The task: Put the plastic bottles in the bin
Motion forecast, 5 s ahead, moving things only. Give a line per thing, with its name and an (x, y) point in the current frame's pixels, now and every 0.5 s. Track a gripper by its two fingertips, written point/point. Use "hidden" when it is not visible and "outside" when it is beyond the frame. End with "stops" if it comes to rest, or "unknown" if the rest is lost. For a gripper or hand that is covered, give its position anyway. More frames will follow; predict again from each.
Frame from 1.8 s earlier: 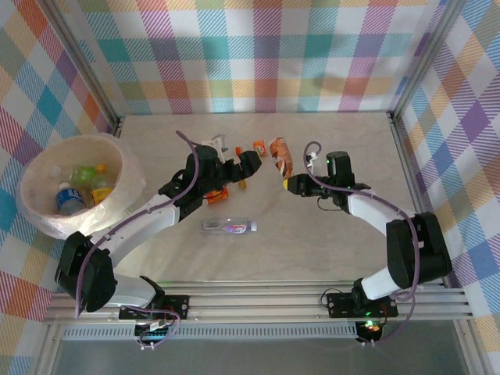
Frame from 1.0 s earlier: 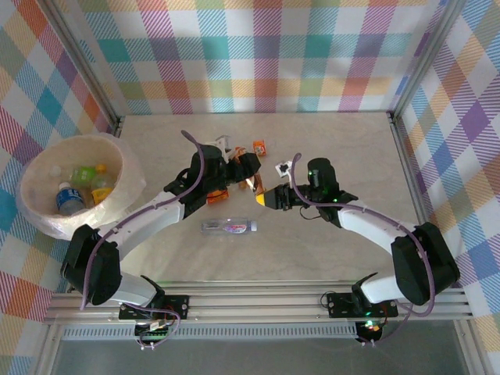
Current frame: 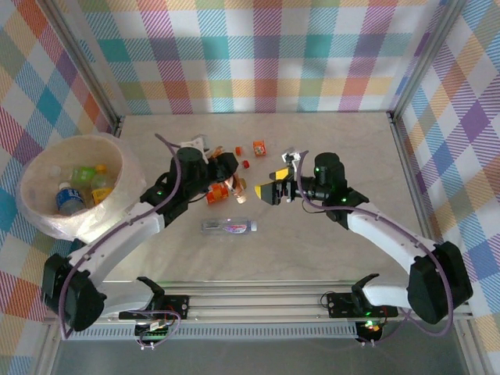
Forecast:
brown-labelled bottle: (229, 174) (169, 164) (109, 153) (100, 156) (103, 162) (105, 166) hidden hidden hidden hidden hidden
robot's left gripper: (221, 162)/(234, 159) (155, 136)/(172, 131) (74, 128)/(93, 116) (42, 148)/(55, 133) (52, 160)/(67, 138) (51, 172)/(69, 143) (123, 146)/(149, 127) (195, 146)/(221, 139) (200, 158)/(225, 152) (193, 163)/(219, 158) (192, 165)/(219, 160)
robot's right gripper: (256, 185)/(271, 174) (260, 178)/(278, 167) (260, 176)/(279, 165) (261, 177)/(279, 165) (259, 178)/(278, 166) (263, 176)/(282, 163) (265, 176)/(285, 164) (267, 181)/(289, 176) (257, 162)/(281, 166) (254, 149)/(268, 131) (264, 158)/(268, 135)

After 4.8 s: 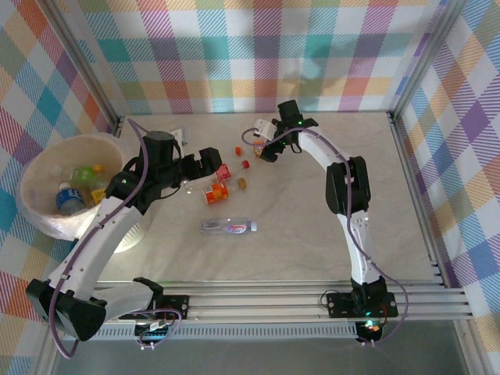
bottle with orange cap and orange label: (254, 149) (255, 152) (255, 155) (268, 152) (266, 163) (264, 165) (262, 165) (231, 158) (159, 137) (97, 142) (87, 168)
robot's left gripper: (192, 165)/(218, 160) (195, 166)/(221, 162) (197, 166)/(223, 162) (213, 168)/(235, 162) (251, 168)/(271, 163) (265, 168)/(281, 162) (266, 167)/(277, 163) (239, 158)/(253, 155) (152, 127)/(170, 122) (71, 133)/(91, 124) (68, 166)/(89, 156)
robot's right gripper: (262, 152)/(269, 130) (264, 157)/(265, 137) (266, 160)/(269, 146) (274, 162)/(285, 151) (269, 178)/(279, 171) (266, 179)/(277, 171) (263, 181)/(274, 172) (264, 172)/(284, 159) (279, 158)/(304, 150) (276, 159)/(301, 148) (276, 162)/(300, 149)

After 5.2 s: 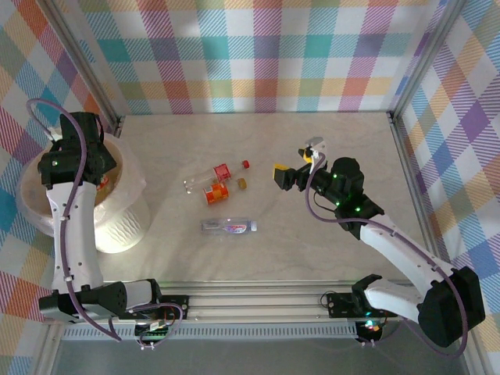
bottle with orange cap and orange label: (91, 178) hidden hidden (78, 189) (78, 189) (78, 189) (78, 189) (78, 189) (78, 189) hidden (78, 189)
clear cola bottle with red cap: (215, 176) (215, 176) (215, 176) (215, 176) (214, 176) (209, 174) (199, 167) (202, 162) (196, 141) (144, 116) (77, 134)
bottle with gold cap and orange label: (222, 191) (222, 191) (222, 191) (222, 191) (222, 191) (222, 191) (223, 191) (227, 195) (231, 198) stops
robot's left gripper: (70, 173)/(98, 162) (81, 165)/(115, 151) (141, 144)/(171, 133) (209, 151)/(237, 156) (217, 162)/(238, 172) (200, 163)/(220, 171) (195, 163)/(215, 171) (200, 165)/(214, 172) (194, 139)/(208, 142) (152, 112)/(170, 111) (56, 139)/(74, 128)
robot's right gripper: (276, 162)/(300, 149) (276, 161)/(301, 150) (277, 160)/(302, 152) (283, 162)/(308, 155) (290, 165)/(317, 158) (291, 167)/(318, 160) (290, 167)/(317, 161) (290, 168)/(316, 161) (280, 174)/(303, 164) stops

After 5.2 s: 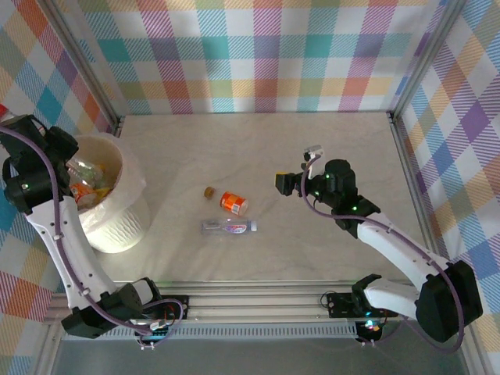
clear cola bottle with red cap: (53, 150) (66, 166) (72, 166) stops
bottle with gold cap and orange label: (227, 201) (226, 203) (225, 204) (224, 200) (221, 197) (217, 194) (215, 193) stops
robot's left gripper: (46, 153)/(61, 139) (58, 172)/(75, 152) (53, 174)/(77, 146) (54, 157)/(77, 132) (49, 167)/(73, 142) (57, 180)/(72, 164) (65, 185)/(81, 167) (114, 154)/(135, 141) (176, 163)/(205, 155) (181, 172)/(210, 164) (179, 171)/(208, 163)
robot's right gripper: (278, 171)/(302, 163) (276, 168)/(300, 161) (276, 166)/(301, 161) (274, 166)/(298, 161) (271, 164)/(294, 159) (268, 164)/(291, 159) (268, 164)/(291, 160) (269, 166)/(291, 164) (246, 209)/(260, 194) (231, 241)/(238, 217) (232, 246)/(235, 227)

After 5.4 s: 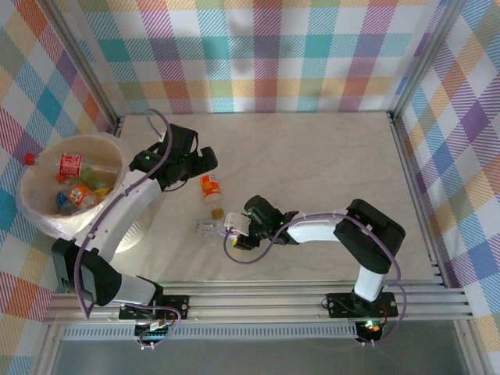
clear water bottle with white cap: (223, 229) (224, 199) (225, 182) (213, 173) (197, 164) (181, 156) (133, 152) (75, 150) (60, 172) (57, 188) (55, 189)
robot's left gripper: (181, 171)/(210, 162) (186, 159)/(213, 150) (196, 162)/(221, 154) (205, 164)/(225, 156) (208, 160)/(221, 155) (178, 149)/(194, 144) (105, 134)/(127, 126) (39, 142)/(63, 129) (3, 181)/(24, 165) (29, 182)/(54, 162) (33, 167)/(64, 141)
robot's right gripper: (234, 239)/(237, 224) (232, 216)/(240, 203) (226, 193)/(236, 183) (218, 185)/(228, 174) (214, 192)/(227, 176) (223, 183)/(244, 163) (234, 173)/(260, 157) (235, 172)/(261, 156) (229, 167)/(256, 149) stops

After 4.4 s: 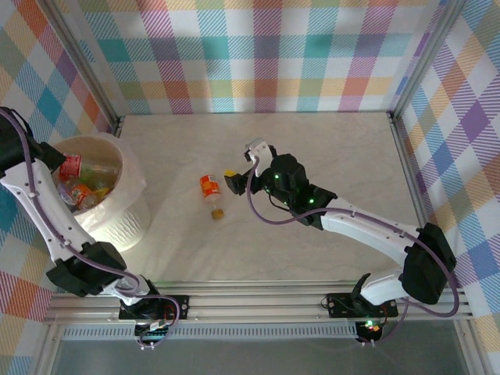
bottle with gold cap and orange label: (212, 193) (212, 193) (212, 193) (212, 193) (212, 193) (212, 193) (212, 193) (212, 194) (206, 184) (199, 171) (180, 159)
robot's left gripper: (29, 183)/(52, 164) (32, 170)/(62, 146) (47, 173)/(75, 150) (51, 167)/(80, 143) (137, 142)/(167, 128) (186, 169)/(214, 161) (195, 183)/(221, 178) (204, 191)/(224, 186) (207, 190)/(221, 187) (204, 173)/(218, 169) (174, 150)/(189, 143)
robot's right gripper: (228, 168)/(254, 149) (228, 168)/(254, 150) (229, 171)/(255, 153) (230, 170)/(256, 153) (246, 169)/(274, 157) (263, 169)/(293, 161) (255, 188)/(280, 169) (247, 200)/(268, 176) (246, 200)/(267, 177) (243, 201)/(263, 177) (236, 201)/(255, 177)

